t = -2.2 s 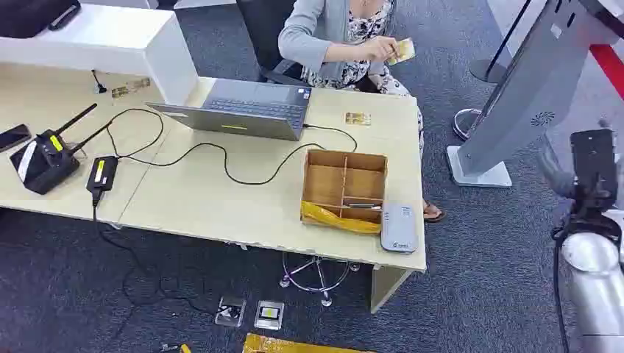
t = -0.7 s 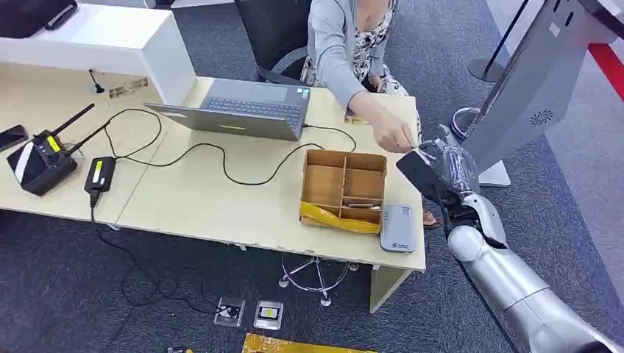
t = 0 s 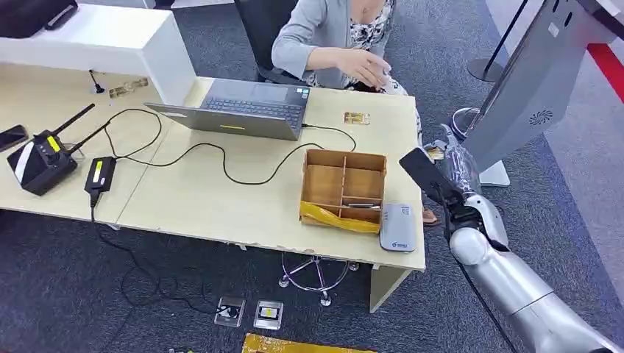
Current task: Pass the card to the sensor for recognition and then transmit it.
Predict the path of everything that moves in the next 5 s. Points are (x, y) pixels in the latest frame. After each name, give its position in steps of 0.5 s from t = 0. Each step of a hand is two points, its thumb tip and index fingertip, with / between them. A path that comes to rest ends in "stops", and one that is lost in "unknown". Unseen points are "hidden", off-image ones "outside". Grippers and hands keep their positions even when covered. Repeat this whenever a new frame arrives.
yellow card: (432, 152) (420, 167) (426, 177) (431, 187) (434, 195) (431, 201) (428, 207) (430, 213) (434, 218) (443, 213) (435, 195)
robot hand: (432, 159)/(425, 146) (420, 173)/(410, 160) (426, 183)/(417, 170) (431, 193)/(423, 180) (434, 201)/(427, 189) (432, 208)/(426, 196) (430, 214)/(425, 203) (432, 219)/(426, 208) (435, 224)/(428, 212) (444, 219)/(436, 206) (435, 200)/(428, 188)
human hand on the left: (389, 68)/(386, 81) (343, 78)/(340, 87) (348, 81)/(346, 88) (354, 83)/(351, 89) (357, 85)/(355, 90) (356, 85)/(354, 90) (356, 86)/(353, 90) stops

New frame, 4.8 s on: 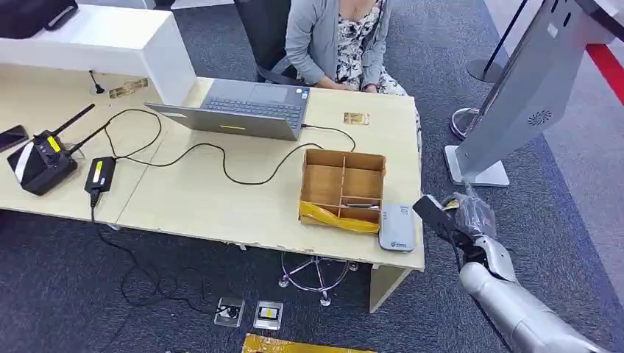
yellow card: (449, 208) (414, 175) (392, 156) (393, 157) (394, 155) (390, 151) (369, 124) (352, 112) stops
robot hand: (449, 214)/(443, 202) (414, 181)/(406, 168) (392, 162)/(383, 149) (393, 162)/(385, 150) (394, 161)/(388, 147) (389, 160)/(389, 142) (377, 159)/(392, 128) (377, 176)/(403, 137) (370, 213)/(399, 161) (352, 237)/(372, 182) (341, 238)/(356, 184)
human hand on the left: (352, 88)/(348, 91) (353, 88)/(349, 91) (353, 88)/(349, 91) (365, 89)/(358, 101) (378, 108)/(366, 126) (385, 134)/(378, 145) (366, 119)/(362, 131) (357, 86)/(354, 96) (356, 86)/(352, 91) stops

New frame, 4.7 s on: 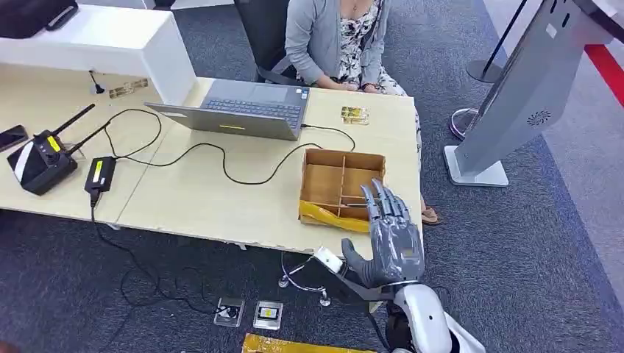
robot hand: (345, 240)/(364, 185) (338, 237)/(353, 183) (332, 234)/(342, 181) (332, 231)/(340, 179) (337, 228)/(347, 179) (335, 226)/(344, 180) (339, 222)/(348, 182) (345, 217)/(351, 184) (352, 212)/(357, 186) (362, 207)/(365, 189) (366, 204)/(368, 187)

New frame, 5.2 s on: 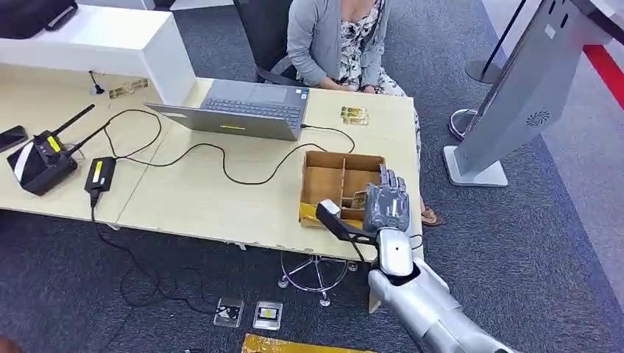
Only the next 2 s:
brownish gold card: (363, 200) (368, 177) (366, 170) (368, 136) (366, 142)
robot hand: (368, 203)/(370, 185) (372, 178)/(376, 158) (371, 171)/(375, 150) (373, 136)/(377, 113) (371, 142)/(374, 120)

